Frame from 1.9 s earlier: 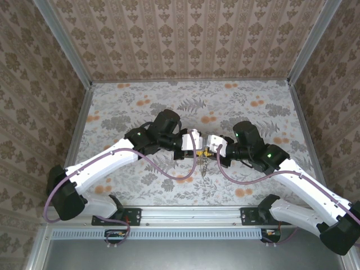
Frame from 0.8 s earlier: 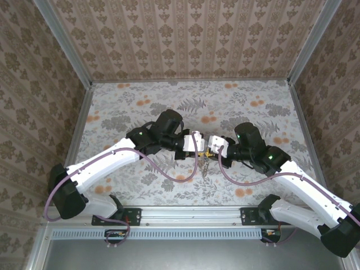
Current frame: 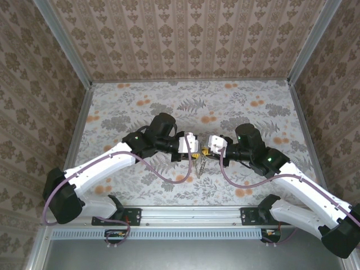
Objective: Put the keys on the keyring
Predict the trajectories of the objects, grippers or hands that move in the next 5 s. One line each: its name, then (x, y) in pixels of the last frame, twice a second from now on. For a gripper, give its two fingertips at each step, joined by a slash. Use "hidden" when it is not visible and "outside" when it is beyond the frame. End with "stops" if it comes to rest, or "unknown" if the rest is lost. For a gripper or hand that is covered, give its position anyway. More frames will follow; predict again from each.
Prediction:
metal keyring plate: (201, 165) (203, 163) (203, 163) (201, 161) (202, 159) (204, 159) (201, 159) (199, 159) (196, 157) (195, 155) (193, 154)
yellow-tagged key: (195, 163) (199, 161) (198, 162) (196, 160) (197, 158) (197, 158) (196, 158) (196, 159) (199, 160) (199, 158) (197, 155)
blue-tagged key: (203, 156) (204, 156) (203, 156) (203, 154) (203, 151) (204, 151) (204, 151) (203, 151) (202, 152) (202, 151) (200, 148)
robot's left gripper: (200, 150)/(199, 155) (200, 150)/(200, 154) (200, 148)/(200, 152) (200, 149)/(200, 149) (202, 145)/(202, 145) (202, 145)/(202, 145) (201, 144)/(201, 144) (200, 146)/(200, 146) (199, 145)/(199, 145) (198, 141)/(198, 141) (199, 140)/(199, 140)
robot's right gripper: (203, 151)/(203, 150) (202, 151)/(202, 150) (202, 151)/(202, 150) (202, 150)/(202, 150) (205, 147)/(206, 143) (206, 146)/(206, 145) (206, 146)/(206, 145) (205, 148)/(205, 146) (204, 148)/(204, 147) (200, 146)/(201, 144) (200, 144)/(200, 143)

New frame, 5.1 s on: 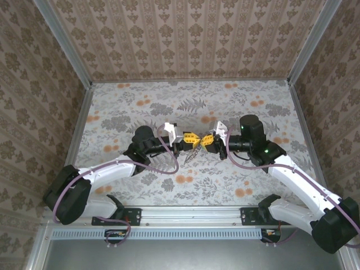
metal keyring plate: (193, 154) (195, 155) (197, 157) (199, 159) (198, 161) (196, 162) (199, 163) (200, 163) (200, 162) stops
yellow-tagged key: (196, 155) (195, 157) (197, 159) (204, 162) (204, 163) (199, 163) (195, 160) (193, 158) stops
blue-tagged key: (200, 147) (202, 150) (202, 152) (203, 154) (203, 156) (201, 157) (200, 157) (201, 156) stops
green-tagged key: (201, 146) (204, 150) (204, 152) (205, 153) (203, 154) (201, 155) (200, 154) (201, 153) stops
robot's left gripper: (199, 140)/(199, 140) (199, 140)/(199, 140) (200, 142)/(200, 142) (199, 142)/(200, 147) (196, 144)/(196, 150) (197, 146)/(197, 152) (198, 148)/(198, 151) (198, 148)/(198, 148) stops
robot's right gripper: (200, 144)/(200, 143) (200, 145)/(201, 141) (201, 144)/(202, 143) (203, 147)/(203, 147) (201, 151)/(202, 151) (200, 152)/(201, 152) (199, 153)/(199, 152) (200, 151)/(201, 148) (204, 152)/(204, 147) (203, 147)/(205, 141) (203, 142)/(205, 138)

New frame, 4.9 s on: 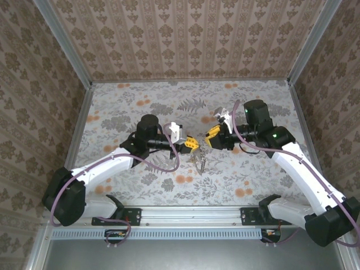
metal keyring plate: (200, 160) (201, 159) (192, 155) (197, 153) (200, 154) (202, 155) (202, 157) (199, 158) (198, 159) (199, 160) (201, 161)
green-tagged key: (202, 152) (203, 151) (201, 151) (203, 148) (206, 144) (208, 144) (207, 145) (205, 146) stops
robot's right gripper: (205, 140)/(207, 136) (202, 146)/(202, 146) (200, 147)/(200, 146) (198, 148)/(199, 146) (206, 149)/(208, 143) (210, 144)/(211, 137) (207, 138)/(208, 133) (202, 144)/(203, 140) (202, 151)/(202, 147) stops

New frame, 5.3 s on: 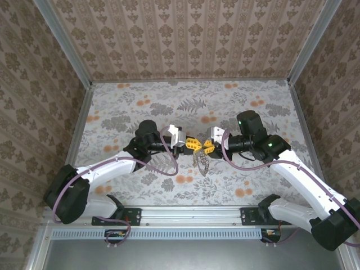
yellow-tagged key: (195, 162) (199, 164) (203, 165) (206, 167) (199, 167) (195, 167) (198, 165) (198, 164) (196, 163) stops
green-tagged key: (205, 148) (204, 152) (203, 155) (202, 158) (201, 158) (201, 158) (203, 157) (205, 158) (205, 158) (205, 156) (205, 154)
robot's left gripper: (201, 147)/(201, 147) (201, 148)/(201, 148) (201, 147)/(201, 149) (196, 148)/(195, 154) (196, 150)/(196, 156) (200, 153)/(200, 155) (201, 154)/(201, 154) (202, 152)/(202, 152) (201, 151)/(201, 151) stops
robot's right gripper: (203, 151)/(203, 148) (202, 151)/(202, 149) (202, 151)/(202, 150) (202, 156)/(202, 155) (202, 157)/(202, 156) (202, 156)/(202, 156) (203, 156)/(204, 152) (206, 156)/(207, 151) (206, 152)/(207, 147) (207, 160)/(209, 153) (205, 157)/(207, 149)

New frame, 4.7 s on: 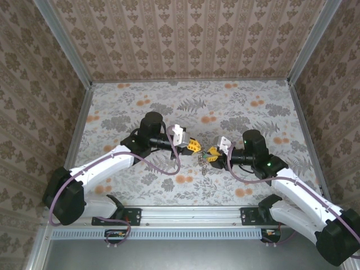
metal keyring plate: (203, 163) (202, 164) (201, 164) (202, 163) (201, 163) (204, 161) (210, 154) (193, 147) (177, 150) (185, 153) (201, 153)
yellow-tagged key: (200, 163) (196, 160) (195, 161) (195, 161) (195, 160) (198, 161) (208, 159) (185, 149) (163, 151) (165, 147) (181, 141)
blue-tagged key: (203, 156) hidden hidden hidden (202, 151) (204, 150) (214, 149) hidden hidden hidden (209, 143)
green-tagged key: (206, 156) (205, 154) (204, 152) (204, 150) (205, 147) (206, 147) hidden hidden hidden hidden hidden
robot's left gripper: (200, 149)/(200, 149) (200, 149)/(200, 149) (200, 149)/(200, 149) (199, 147)/(199, 147) (199, 148)/(199, 148) (199, 146)/(199, 149) (189, 135)/(191, 143) (130, 121)/(149, 124) (113, 131)/(131, 126) (120, 132)/(139, 128) (128, 135)/(146, 131)
robot's right gripper: (206, 159)/(208, 153) (203, 159)/(205, 151) (201, 154)/(202, 151) (203, 152)/(203, 151) (205, 146)/(205, 146) (207, 147)/(207, 146) (211, 137)/(211, 137) (186, 133)/(186, 133) (158, 139)/(158, 139) (197, 146)/(197, 145) (218, 153)/(219, 153)

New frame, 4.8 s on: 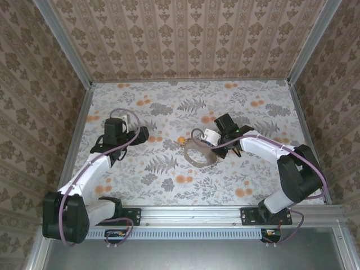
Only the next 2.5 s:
robot's left gripper: (127, 134)/(145, 131) (130, 135)/(148, 133) (113, 130)/(134, 128) (116, 128)/(137, 131) (116, 130)/(135, 134) (111, 129)/(130, 130)
robot's right gripper: (213, 149)/(213, 148) (228, 157)/(229, 155) (231, 150)/(236, 142) (237, 123)/(259, 115) (244, 134)/(264, 133) (243, 124)/(263, 124)

